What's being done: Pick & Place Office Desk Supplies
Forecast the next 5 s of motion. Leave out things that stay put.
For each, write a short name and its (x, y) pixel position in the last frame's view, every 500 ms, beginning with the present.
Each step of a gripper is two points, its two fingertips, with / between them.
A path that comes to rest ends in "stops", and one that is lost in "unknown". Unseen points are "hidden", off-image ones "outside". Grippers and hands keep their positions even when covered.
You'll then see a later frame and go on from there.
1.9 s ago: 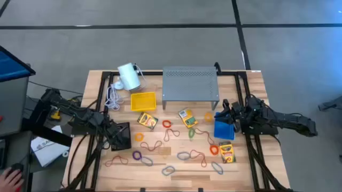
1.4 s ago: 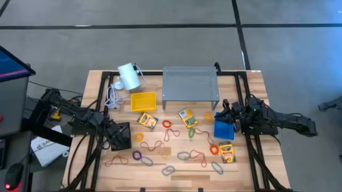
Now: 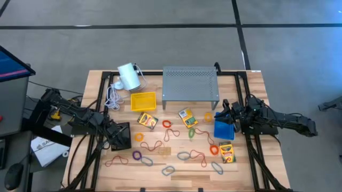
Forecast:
robot's left gripper: (125, 149)/(125, 149) (125, 149)/(125, 149) (124, 148)/(123, 148) (133, 136)/(133, 136) (138, 131)/(138, 131) (139, 129)/(139, 129) (139, 125)/(139, 125) (139, 123)/(139, 123) (140, 123)/(140, 123) (140, 125)/(140, 125) (143, 128)/(143, 128)
robot's right gripper: (215, 120)/(214, 117) (215, 120)/(214, 117) (215, 119)/(214, 117) (215, 117)/(214, 115) (216, 113)/(215, 111) (215, 109)/(215, 108) (218, 108)/(216, 105) (217, 116)/(215, 111) (213, 129)/(212, 124) (197, 135)/(198, 130) (192, 138)/(192, 133)

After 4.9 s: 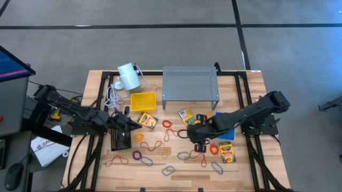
robot's right gripper: (193, 137)/(194, 133) (193, 139)/(193, 135) (193, 140)/(192, 136) (191, 138)/(190, 134) (192, 140)/(191, 136) (194, 139)/(193, 136) (192, 139)/(191, 135) (192, 138)/(191, 134) (192, 136)/(192, 136) (189, 135)/(189, 135) (195, 125)/(195, 125)

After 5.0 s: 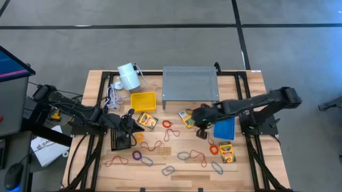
robot's left gripper: (145, 130)/(145, 130) (146, 125)/(146, 126) (148, 117)/(148, 117) (149, 114)/(149, 114) (149, 114)/(149, 115) (149, 115)/(149, 115) (149, 125)/(149, 126) (154, 137)/(152, 141) (157, 142)/(156, 146) (155, 144)/(154, 148) (155, 148)/(154, 152)
robot's right gripper: (195, 125)/(195, 125) (214, 120)/(214, 120) (223, 126)/(223, 126) (225, 129)/(225, 129) (225, 129)/(225, 129) (224, 130)/(225, 129) (222, 131)/(227, 124) (219, 127)/(223, 123) (216, 129)/(219, 124) stops

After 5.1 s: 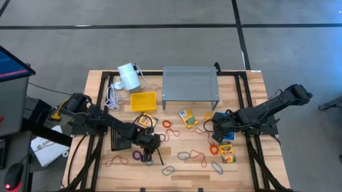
red rubber band: hidden hidden hidden hidden (150, 138) (145, 134) (138, 125) (129, 122) (123, 131) (124, 135) (125, 138)
robot's left gripper: (155, 146)/(155, 151) (154, 146)/(154, 150) (154, 145)/(155, 149) (152, 148)/(152, 148) (150, 141)/(150, 141) (145, 133)/(145, 133) (141, 125)/(141, 125) (127, 121)/(127, 121) (118, 130)/(118, 130) (118, 132)/(118, 132) (119, 135)/(119, 135)

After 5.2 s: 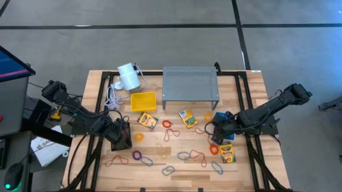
robot's left gripper: (119, 136)/(119, 136) (121, 138)/(121, 138) (120, 136)/(122, 139) (120, 133)/(124, 139) (131, 125)/(134, 129) (135, 116)/(139, 120) (136, 114)/(140, 118) (135, 116)/(139, 120) (136, 116)/(140, 120) (138, 118)/(142, 122) (139, 119)/(142, 122)

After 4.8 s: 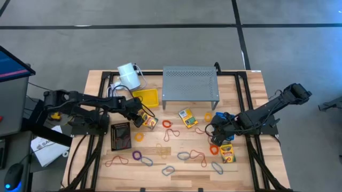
crayon box: (148, 121) (149, 122) (149, 127) (149, 126) (149, 121) (149, 117) (147, 103) (146, 93) (150, 95) (149, 97) (148, 100)
robot's left gripper: (139, 119)/(142, 123) (140, 121)/(141, 122) (140, 124)/(140, 124) (143, 121)/(143, 121) (143, 118)/(143, 118) (142, 116)/(142, 116) (140, 104)/(140, 104) (139, 95)/(139, 95) (143, 96)/(143, 96) (143, 97)/(143, 97) (140, 99)/(140, 99)

